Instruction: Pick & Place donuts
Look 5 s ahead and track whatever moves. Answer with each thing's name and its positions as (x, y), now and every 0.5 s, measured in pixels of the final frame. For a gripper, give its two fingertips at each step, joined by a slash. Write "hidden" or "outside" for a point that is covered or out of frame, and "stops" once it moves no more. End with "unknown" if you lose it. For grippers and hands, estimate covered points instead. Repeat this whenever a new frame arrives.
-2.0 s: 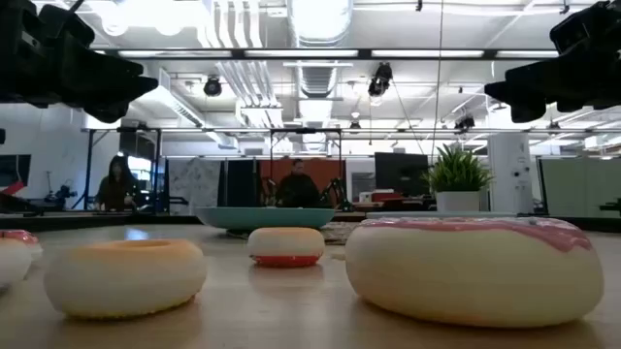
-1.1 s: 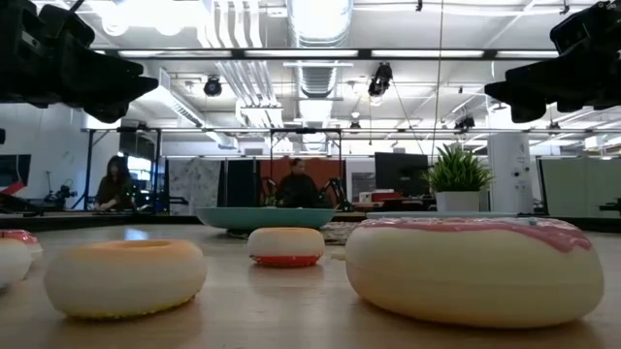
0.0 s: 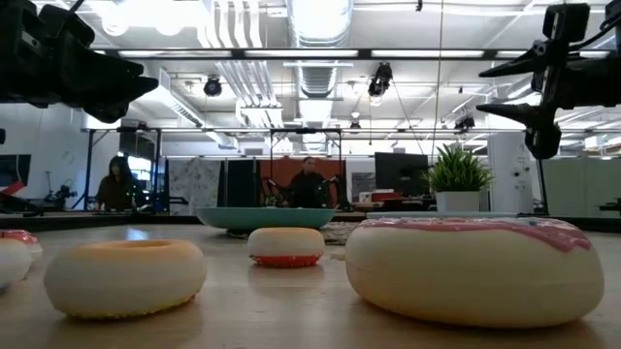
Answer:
large chocolate-frosted donut: hidden hidden hidden hidden hidden hidden hidden (529, 158) (464, 210) (473, 217) (473, 217)
robot's right gripper: (476, 82)/(475, 109) (485, 99)/(488, 130) outside outside outside outside outside (517, 158)/(517, 158) (466, 204)/(466, 204) (490, 175)/(486, 177) outside

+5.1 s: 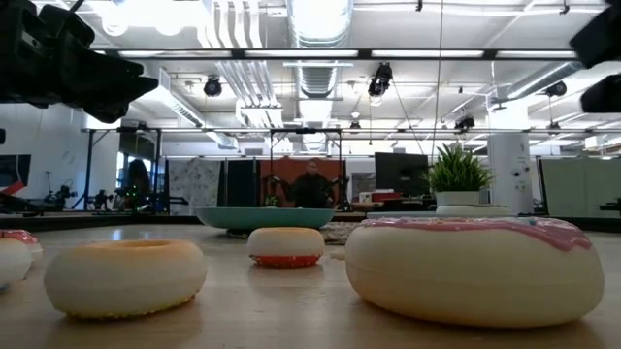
white donut with purple drizzle: hidden hidden hidden hidden (449, 141) (411, 199) (417, 200) (423, 203) (425, 208) stops
robot's left gripper: (153, 86)/(142, 75) (153, 86)/(142, 75) (153, 86)/(142, 75) (153, 86)/(142, 75) (153, 86)/(142, 75) (153, 86)/(142, 75) (153, 86)/(142, 75) (153, 86)/(142, 75) (153, 81)/(142, 69) (153, 76)/(145, 55) (153, 78)/(145, 57)
robot's right gripper: outside outside outside outside (445, 150)/(446, 151) (414, 202)/(415, 202) (418, 190)/(425, 191) (435, 196)/(439, 195) (438, 164)/(438, 165) (484, 135)/(462, 154) (465, 180)/(426, 200)

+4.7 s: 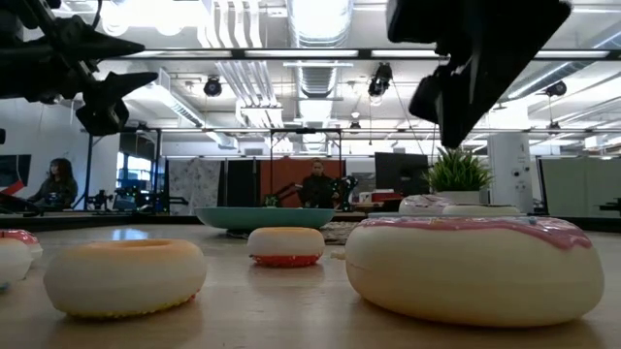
large pink-frosted donut: (475, 271) (475, 271) (475, 271) (454, 229) (434, 186) (421, 157) (415, 192) (417, 204) stops
robot's left gripper: (153, 77)/(145, 56) (152, 87)/(144, 66) (149, 97)/(141, 75) (149, 95)/(141, 74) (149, 95)/(142, 73) (149, 95)/(142, 73) (149, 95)/(142, 73) (149, 95)/(142, 73) (149, 94)/(142, 73) (157, 90)/(154, 68) (153, 90)/(153, 70)
robot's right gripper: (471, 118)/(446, 148) (425, 177)/(391, 197) (427, 184)/(389, 203) (462, 257)/(415, 255) (433, 261)/(427, 261) (426, 152)/(427, 151) (420, 199)/(420, 198) (420, 197)/(423, 193) (408, 151)/(406, 148) (382, 102)/(381, 110) (366, 81)/(371, 93)

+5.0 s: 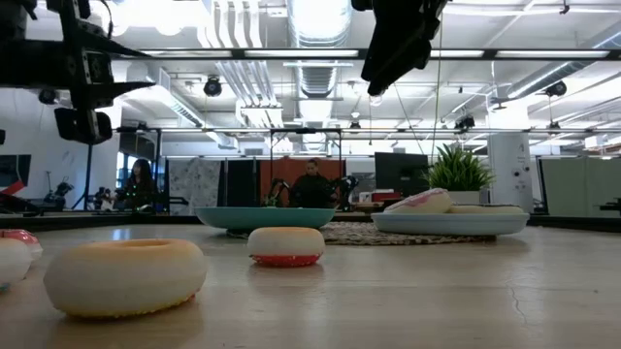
small blue-frosted donut: hidden hidden hidden hidden hidden hidden hidden (218, 165) (229, 193) (226, 211) hidden
robot's left gripper: (153, 90)/(153, 70) (101, 133)/(99, 116) outside outside outside outside (54, 196)/(54, 196) (225, 157)/(225, 157) (221, 202)/(222, 202) (220, 172)/(222, 168) (136, 155)/(118, 147)
robot's right gripper: (366, 81)/(371, 93) (366, 83)/(371, 95) (376, 101)/(380, 109) (381, 110)/(385, 117) (381, 110)/(384, 117) (381, 110)/(385, 117) (394, 90)/(396, 97) (429, 85)/(429, 89) (431, 97)/(436, 102) (422, 98)/(428, 103) (416, 102)/(423, 106)

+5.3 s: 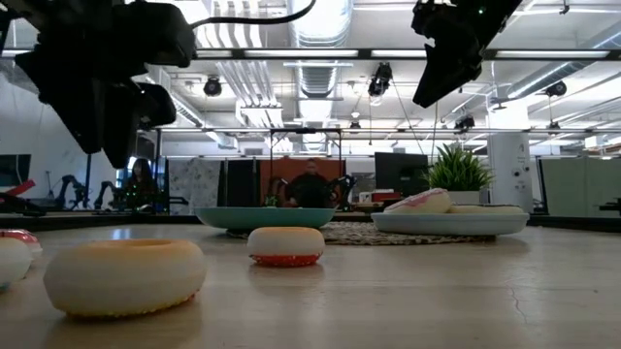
small pink-frosted donut: (8, 248) (8, 248) (19, 248) (18, 249) (99, 221) (226, 185) (257, 192) hidden hidden hidden hidden
robot's left gripper: (117, 160)/(96, 149) (18, 213)/outside (31, 230)/outside (45, 241)/(14, 240) (106, 234)/(106, 234) (246, 166)/(246, 166) (250, 192)/(253, 191) (240, 157)/(244, 154) (218, 147)/(215, 142) (191, 149)/(184, 143) (145, 151)/(134, 144)
robot's right gripper: (416, 104)/(422, 106) (417, 106)/(422, 107) (417, 106)/(422, 108) (417, 107)/(422, 108) (419, 111)/(424, 112) (419, 111)/(424, 112) (419, 111)/(424, 112) (419, 111)/(424, 112) (415, 108)/(423, 112) (401, 75)/(412, 93) (423, 47)/(432, 73)

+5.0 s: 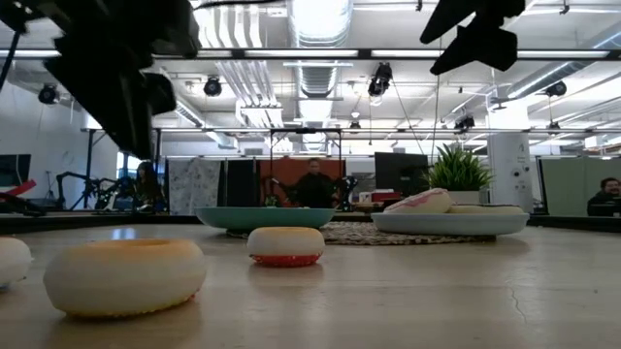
small white donut with dark drizzle: (2, 264) (2, 264) (2, 264) (2, 264) (23, 247) (126, 152) (229, 56) (292, 15) (321, 12) (323, 20) (324, 27)
robot's left gripper: (145, 151)/(134, 144) (33, 159)/outside outside outside outside (102, 166)/(102, 166) outside outside outside outside outside
robot's right gripper: (423, 47)/(432, 73) (458, 54)/(461, 82) (458, 54)/(461, 83) (458, 55)/(462, 83) (463, 62)/(466, 88) (461, 66)/(465, 91) outside/(410, 26) outside/(349, 26) outside/(324, 14) (330, 0)/(323, 24) (329, 10)/(326, 21)

